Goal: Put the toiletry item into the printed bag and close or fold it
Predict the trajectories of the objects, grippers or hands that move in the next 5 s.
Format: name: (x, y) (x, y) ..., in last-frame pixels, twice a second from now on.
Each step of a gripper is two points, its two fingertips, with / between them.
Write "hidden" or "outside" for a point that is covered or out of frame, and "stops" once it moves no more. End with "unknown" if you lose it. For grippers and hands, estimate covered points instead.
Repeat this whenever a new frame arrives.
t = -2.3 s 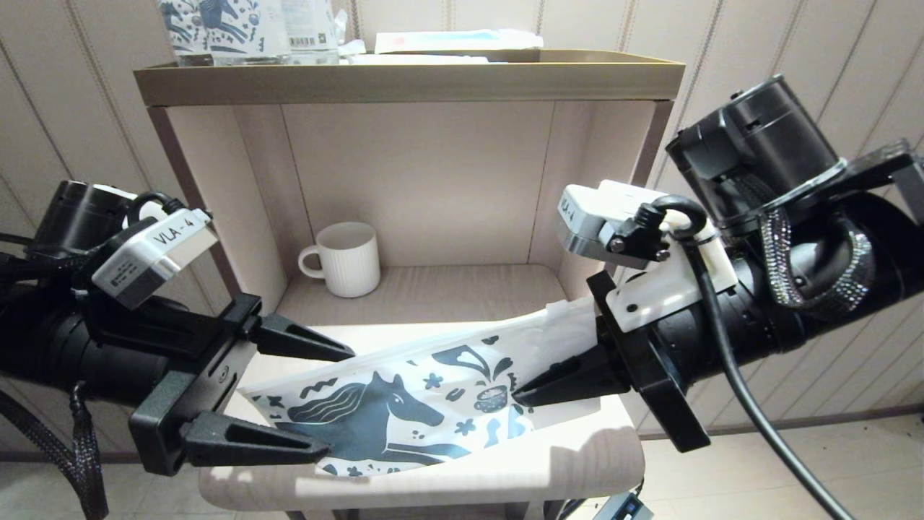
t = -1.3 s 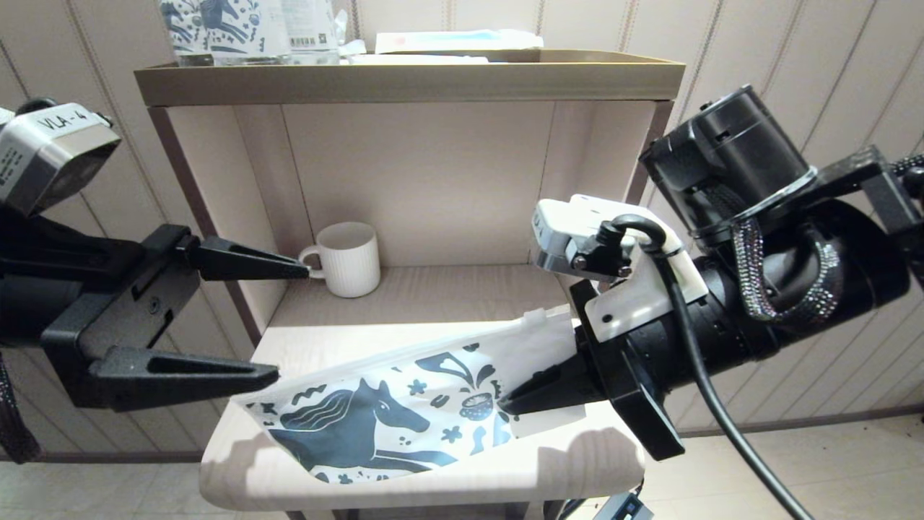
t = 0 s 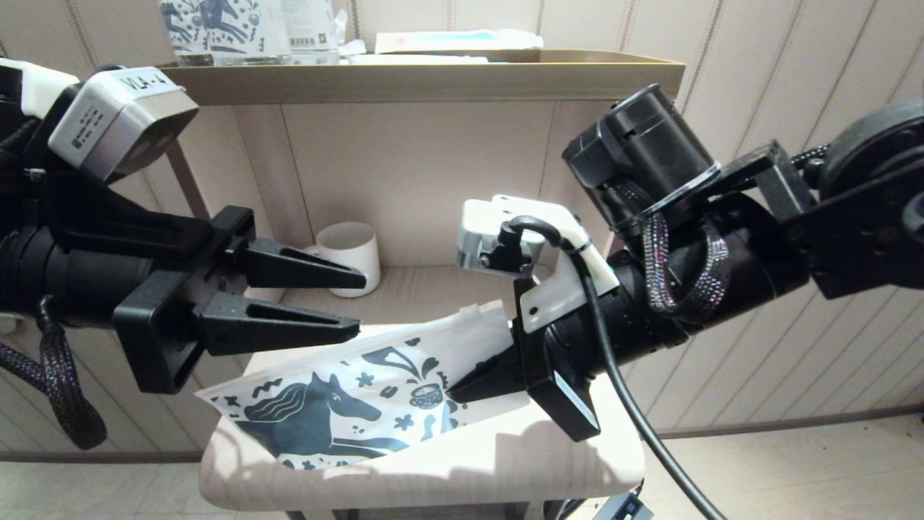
horse-print zip bag: (367, 394) (343, 393) (326, 400) (325, 400) (325, 399) (324, 398) (323, 396) (331, 411) (351, 417) (376, 407) (400, 396)
robot's left gripper: (367, 280)/(359, 325) (380, 270)/(367, 358) (406, 278)/(412, 385) (406, 276)/(416, 387) (409, 272)/(426, 379) (411, 282)/(425, 375) (416, 322)/(417, 325) (416, 323)/(417, 328) (417, 328)/(418, 333) stops
robot's right gripper: (447, 400)/(447, 395) (417, 402)/(418, 398) (404, 405)/(405, 401) (402, 404)/(403, 400) (401, 402)/(402, 397) (399, 401)/(400, 396) (398, 401)/(399, 396) (397, 403)/(399, 399) (434, 380)/(435, 376) (463, 376)/(464, 372) (478, 364)/(479, 360)

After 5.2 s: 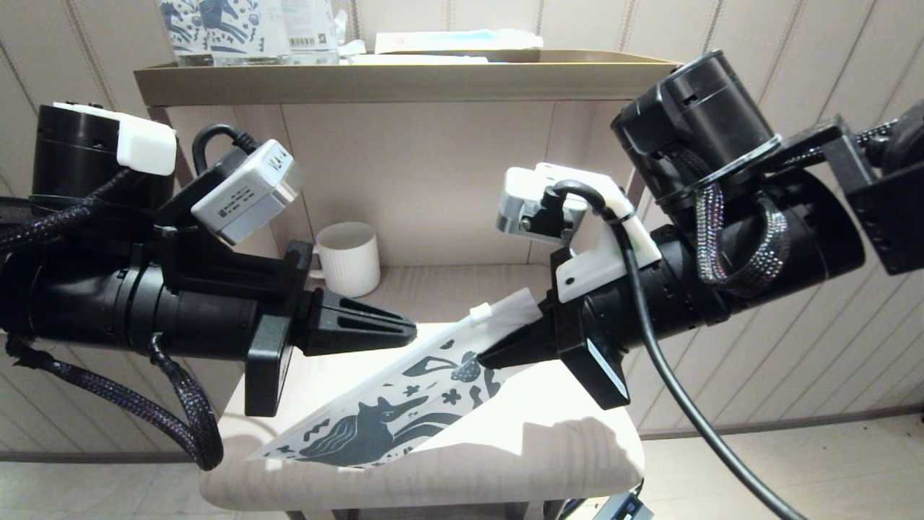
horse-print zip bag: (410, 391) (398, 398) (394, 393) (392, 388) (380, 383) (369, 378) (364, 375) (364, 374) (365, 374) (367, 377) (374, 380)
robot's left gripper: (418, 330)/(418, 332) (387, 273)/(388, 275) (383, 271)/(383, 273) (382, 269)/(385, 283) (388, 256)/(402, 323) (401, 263)/(421, 353) (404, 264)/(427, 363) (408, 264)/(435, 361) (413, 274)/(433, 343) (425, 308)/(426, 313) (432, 315)/(433, 319)
robot's right gripper: (478, 363)/(479, 360) (466, 361)/(467, 357) (454, 357)/(455, 353) (453, 355)/(454, 352) (431, 358)/(433, 354) (423, 352)/(424, 349) (420, 344)/(421, 341) stops

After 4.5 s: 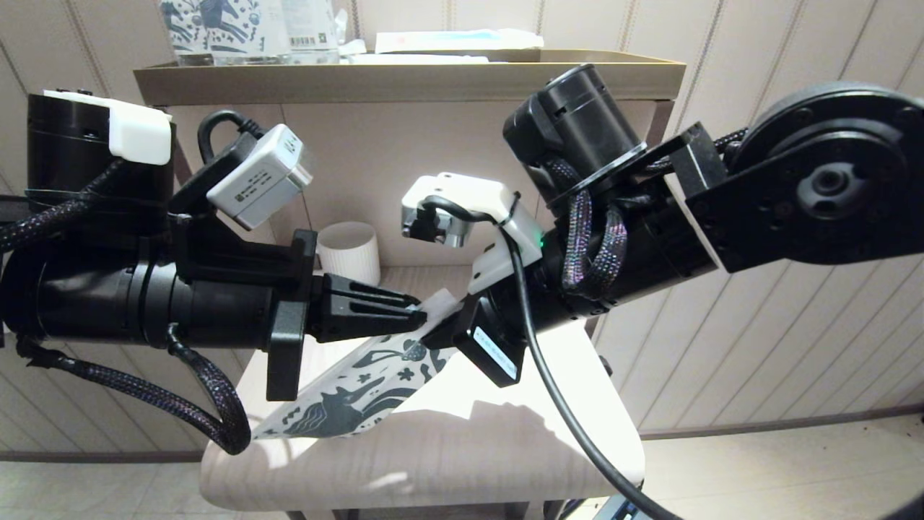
horse-print zip bag: (367, 377) (375, 380) (398, 384) (415, 379) (418, 375) (402, 370) (390, 370) (404, 329) stops
robot's left gripper: (426, 310)/(427, 314) (433, 314)/(434, 318) (438, 314)/(440, 318) (440, 316)/(441, 321) (440, 317)/(441, 321) (437, 298)/(439, 302) (438, 298)/(440, 302) (452, 272)/(453, 275) (452, 275)/(453, 279) stops
robot's right gripper: (421, 345)/(423, 341) (422, 345)/(424, 342) (435, 342)/(436, 338) (448, 334)/(449, 331) (452, 330)/(453, 327) (447, 344)/(448, 341) (443, 351)/(444, 347) (436, 345)/(437, 342) (435, 348)/(436, 345) (422, 375)/(445, 323) (407, 376)/(442, 304)

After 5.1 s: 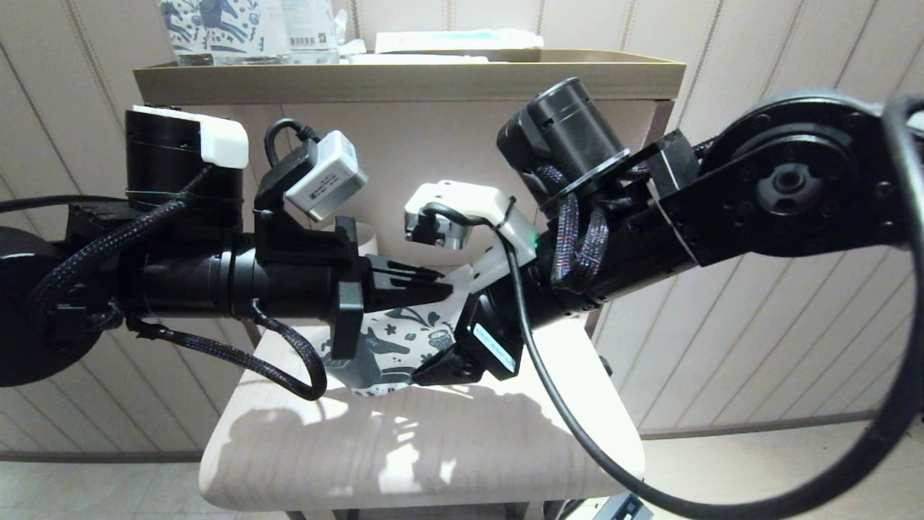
horse-print zip bag: (400, 334) (397, 335) (393, 338) (401, 343) (410, 348) (432, 351) (453, 352) (469, 339) (471, 324) (470, 317) (477, 312)
robot's left gripper: (451, 282)/(452, 286) (451, 283)/(452, 287) (453, 288)/(454, 292) (453, 297)/(454, 301) (452, 298)/(453, 302) (449, 297)/(450, 301) (449, 300)/(450, 304) (447, 307)/(448, 309) (444, 303)/(444, 304) (387, 282)/(391, 291) (318, 291)/(342, 338)
robot's right gripper: (409, 382)/(444, 306) (413, 363)/(433, 318) (412, 338)/(413, 335) (414, 342)/(415, 339) (429, 341)/(430, 338) (460, 334)/(461, 331) (480, 331)/(482, 328) (485, 327)/(486, 324) (486, 325)/(487, 322) (485, 305)/(487, 303) (498, 301)/(499, 299)

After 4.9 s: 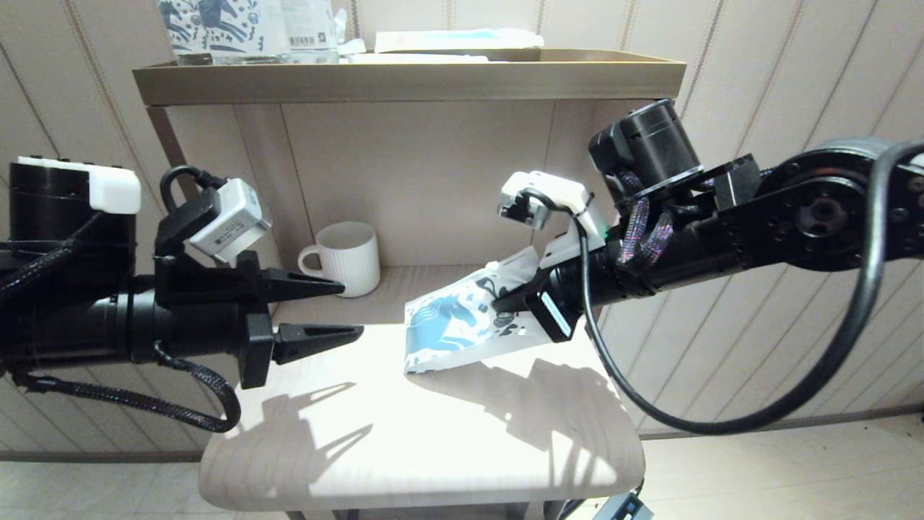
horse-print zip bag: (476, 315) (478, 304) (475, 296) (478, 315) (482, 334) (485, 351) stops
robot's left gripper: (343, 287)/(362, 328) (253, 313)/(288, 364) (235, 316)/(277, 372) (233, 319)/(277, 380) (236, 320)/(278, 384) (230, 320)/(272, 379) (158, 393)/(168, 405) (66, 491)/(67, 493) outside outside outside
robot's right gripper: (495, 304)/(497, 302) (501, 297)/(507, 290) (507, 278)/(508, 277) (512, 279)/(513, 278) (506, 292)/(526, 274) (502, 284)/(546, 253) (597, 322)/(599, 320) (782, 327)/(786, 326) outside outside outside

